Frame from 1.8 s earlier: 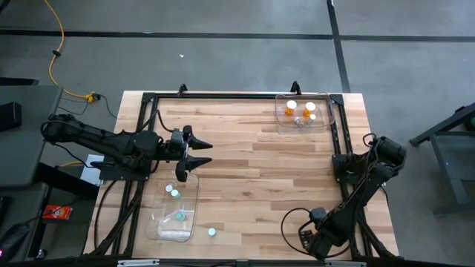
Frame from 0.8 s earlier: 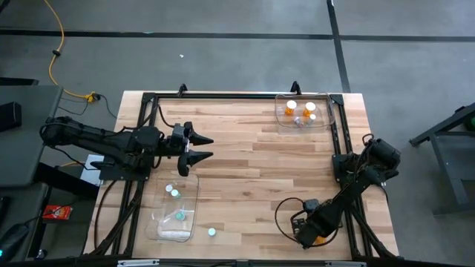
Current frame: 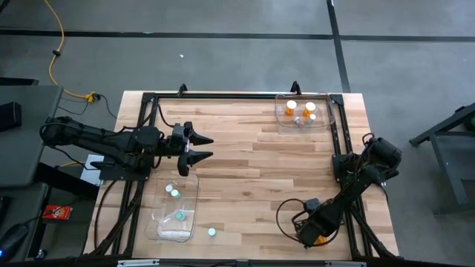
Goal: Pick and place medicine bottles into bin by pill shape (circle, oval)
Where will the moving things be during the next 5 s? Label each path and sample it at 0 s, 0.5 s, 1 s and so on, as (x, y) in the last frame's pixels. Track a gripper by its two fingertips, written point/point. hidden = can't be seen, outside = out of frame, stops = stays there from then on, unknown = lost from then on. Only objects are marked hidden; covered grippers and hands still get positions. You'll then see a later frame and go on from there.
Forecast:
orange pill bottle with white cap: (319, 239) (302, 212) (270, 173) (248, 149) (275, 118) (288, 111) (290, 114) (289, 117) stops
robot's right gripper: (313, 229)/(323, 227) (296, 209)/(304, 205) (247, 154)/(250, 146) (243, 147)/(244, 138) (268, 118)/(273, 110) (281, 105)/(289, 101) (286, 109)/(293, 106) (282, 110)/(292, 108) (273, 108)/(281, 101) (264, 151)/(266, 139) (265, 157)/(266, 143)

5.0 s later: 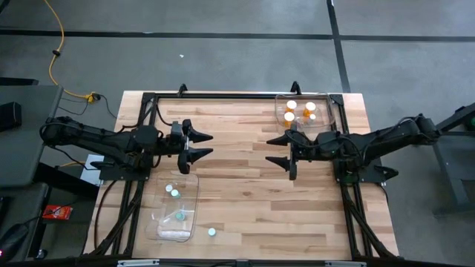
small teal bottle with white cap: (212, 231) (212, 231) (212, 231) hidden hidden hidden hidden hidden hidden (227, 150) (220, 155)
robot's left gripper: (213, 138)/(213, 150) (216, 141)/(216, 152) (212, 192)/(207, 205) (217, 219)/(213, 232) (213, 227)/(210, 241) (213, 227)/(210, 240) (214, 228)/(212, 236) (212, 228)/(211, 235) (224, 188)/(223, 195) (220, 143)/(221, 149) (221, 148)/(221, 154)

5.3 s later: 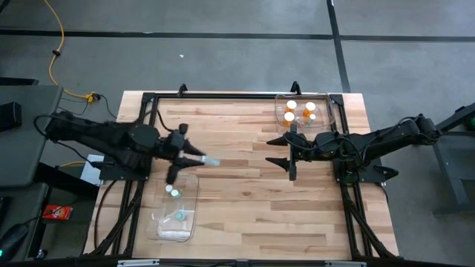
small teal bottle with white cap: (211, 161) hidden hidden hidden (168, 203) stops
robot's left gripper: (209, 156)/(208, 162) (166, 194)/(164, 200) (168, 200)/(166, 206) (169, 199)/(166, 210) (184, 155)/(183, 168) (172, 123)/(172, 124) (182, 144)/(182, 144) stops
robot's right gripper: (266, 158)/(266, 144) (266, 157)/(267, 143) (266, 155)/(268, 141) (266, 155)/(268, 141) (266, 155)/(268, 141) (265, 152)/(268, 140) (265, 149)/(267, 140) (271, 151)/(271, 150) (289, 145)/(289, 145) (294, 148)/(294, 148) (293, 150)/(293, 150)

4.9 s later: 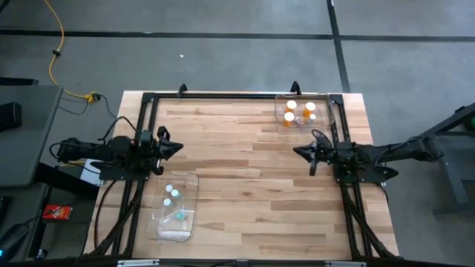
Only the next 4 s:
robot's right gripper: (293, 149)/(293, 149) (293, 151)/(293, 150) (293, 150)/(293, 150) (301, 142)/(301, 142) stops

